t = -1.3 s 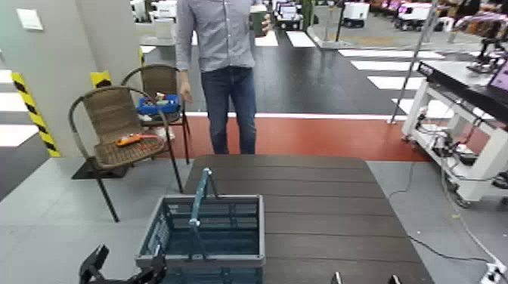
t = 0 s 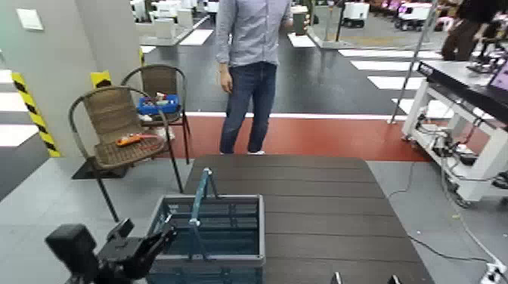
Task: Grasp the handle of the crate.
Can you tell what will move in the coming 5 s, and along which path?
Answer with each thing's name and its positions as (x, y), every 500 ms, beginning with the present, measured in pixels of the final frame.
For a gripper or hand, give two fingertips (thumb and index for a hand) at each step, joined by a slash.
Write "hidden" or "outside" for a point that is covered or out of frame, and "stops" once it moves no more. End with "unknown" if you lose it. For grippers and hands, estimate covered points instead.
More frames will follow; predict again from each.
hand on the left: (232, 86)/(230, 94) (230, 91)/(229, 99) (228, 96)/(227, 104) (230, 98)/(228, 106) (236, 97)/(234, 105) (238, 96)/(236, 104) (234, 96)/(232, 104) (286, 80)/(296, 83) (260, 87)/(260, 96) (269, 87)/(268, 97) (278, 86)/(283, 94)
robot's left gripper: (132, 225)/(172, 221) (158, 202)/(187, 195) (178, 196)/(198, 186) (178, 194)/(194, 180) (183, 199)/(194, 181) (185, 206)/(194, 186) (195, 207)/(202, 189) (209, 201)/(211, 194) (213, 196)/(213, 195) (215, 196)/(216, 195) (218, 199)/(218, 198)
robot's right gripper: (337, 282)/outside (336, 282)/outside (334, 282)/(390, 282) (332, 281)/(388, 281) (331, 280)/(386, 280) (329, 279)/(384, 279) (328, 278)/(383, 278) (328, 278)/(382, 277) (328, 277)/(382, 277) (329, 278)/(384, 278) (331, 279)/(386, 279)

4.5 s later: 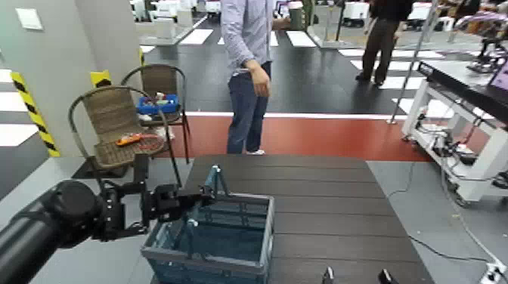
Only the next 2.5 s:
blue-grey plastic crate with handle: (211, 239) (214, 240) (219, 248) (234, 261) (241, 268) (248, 275)
hand on the left: (269, 87)/(268, 97) (278, 86)/(283, 94) (275, 89)/(278, 98) (260, 92)/(256, 102) (249, 93)/(246, 102) (238, 94)/(236, 102)
robot's left gripper: (215, 196)/(216, 195) (218, 199)/(218, 198) (226, 206)/(226, 205) (239, 222)/(239, 221) (251, 240)/(251, 240) (252, 246)/(252, 245)

